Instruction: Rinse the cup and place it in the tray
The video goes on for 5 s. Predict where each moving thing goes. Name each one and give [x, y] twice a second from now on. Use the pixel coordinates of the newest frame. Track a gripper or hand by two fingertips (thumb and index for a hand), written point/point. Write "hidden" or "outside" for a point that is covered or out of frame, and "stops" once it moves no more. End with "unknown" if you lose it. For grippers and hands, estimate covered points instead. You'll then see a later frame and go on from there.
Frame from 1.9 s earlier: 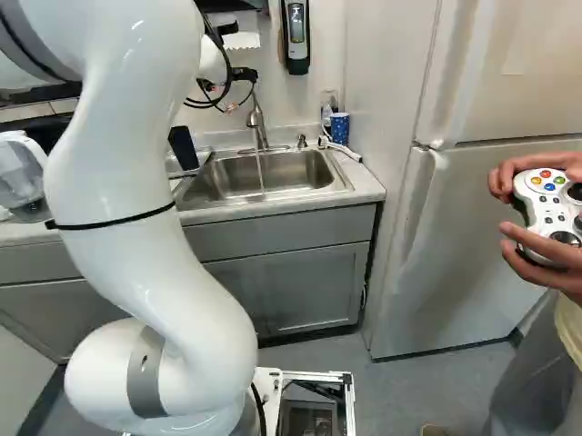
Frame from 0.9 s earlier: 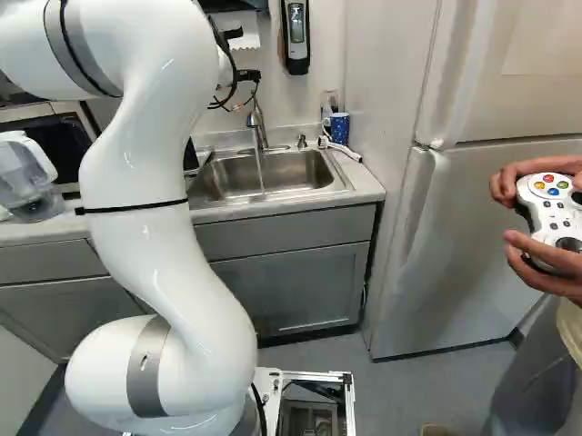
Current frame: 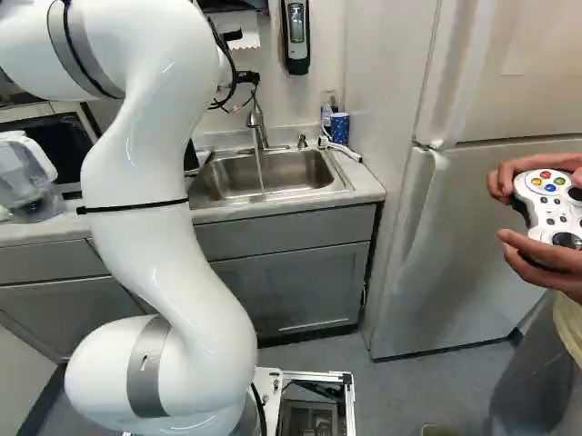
white game controller: [555, 216] [555, 215] [554, 217] [553, 218] [553, 220] [554, 221] [555, 223] stops

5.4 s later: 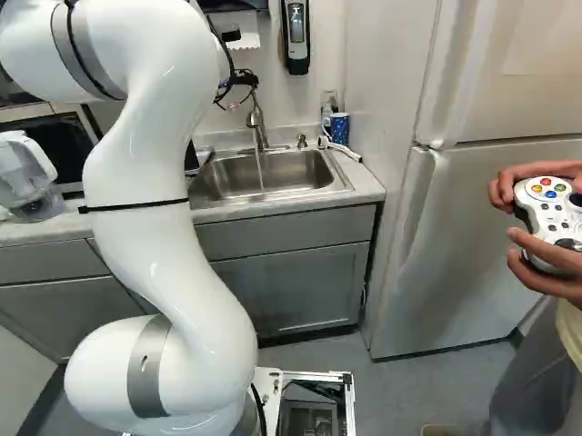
white game controller: [556, 224] [556, 226] [555, 226] [553, 225] [551, 224] [548, 224] [546, 224] [544, 227] [546, 236] [556, 262] [567, 272]
robot gripper: [214, 90]/[256, 84] [212, 93]/[256, 87] [211, 94]/[255, 89] [205, 94]/[250, 88] [199, 93]/[246, 87] [194, 97]/[242, 90] [193, 109]/[238, 101] [201, 122]/[246, 115] [212, 134]/[258, 127] [216, 138]/[262, 136] [216, 138]/[262, 136]
hand on the left: [575, 187]/[506, 202] [575, 188]/[506, 203] [570, 188]/[505, 204] [567, 186]/[502, 204] [564, 184]/[500, 203] [562, 184]/[497, 203] [560, 185]/[496, 203] [558, 189]/[493, 205] [561, 198]/[496, 212] [560, 222]/[507, 243] [574, 238]/[517, 254]
hand on the right: [580, 229]/[508, 232] [580, 231]/[506, 234] [580, 231]/[505, 235] [580, 229]/[504, 233] [580, 228]/[503, 231] [580, 228]/[498, 230] [580, 229]/[495, 231] [580, 231]/[490, 234] [580, 242]/[494, 247] [580, 276]/[516, 292] [580, 294]/[533, 304]

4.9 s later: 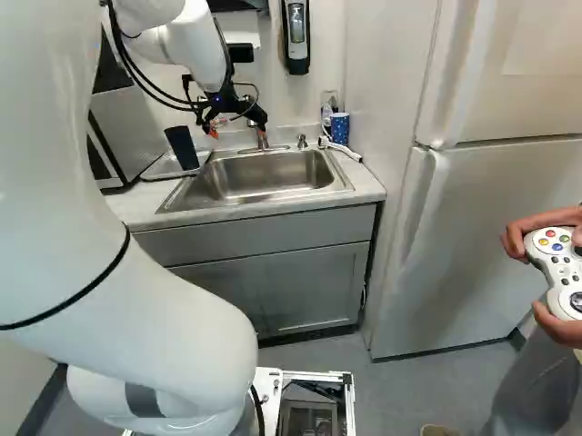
metal faucet handle: [255, 103] [255, 103] [257, 103] [271, 101] [282, 99] [289, 97] [292, 96] [295, 95] [298, 95] stops
white game controller: [567, 273] [563, 268] [563, 267] [573, 268] [564, 253] [547, 233] [531, 217] [521, 207] hidden hidden hidden
hand on the left: [575, 239]/[517, 255] [570, 233]/[514, 249] [569, 233]/[514, 248] [580, 233]/[527, 249] [567, 219]/[519, 236] [547, 203]/[506, 221] [520, 191]/[493, 207] [500, 186]/[483, 201] outside outside outside
hand on the right: [580, 295]/[534, 305] [580, 289]/[529, 299] [580, 287]/[529, 296] [580, 291]/[539, 296] [580, 269]/[530, 279] [569, 228]/[513, 259] [548, 211]/[498, 240] [536, 200]/[490, 231] outside outside outside

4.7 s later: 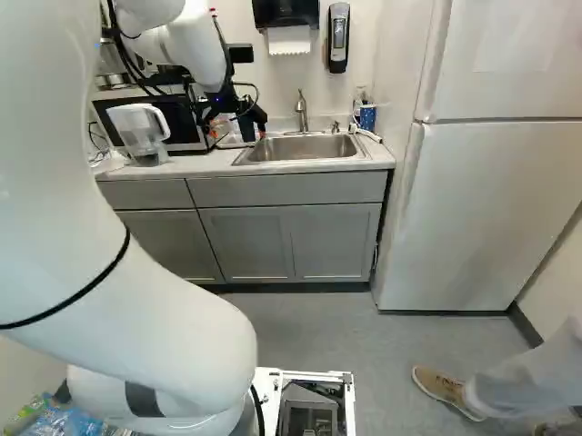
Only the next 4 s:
robot gripper: [216, 138]/[262, 136] [218, 140]/[263, 138] [220, 144]/[267, 142] [225, 152]/[273, 151] [230, 162]/[278, 161] [236, 176]/[284, 176] [238, 191]/[288, 190] [239, 202]/[289, 200] [239, 212]/[290, 209]

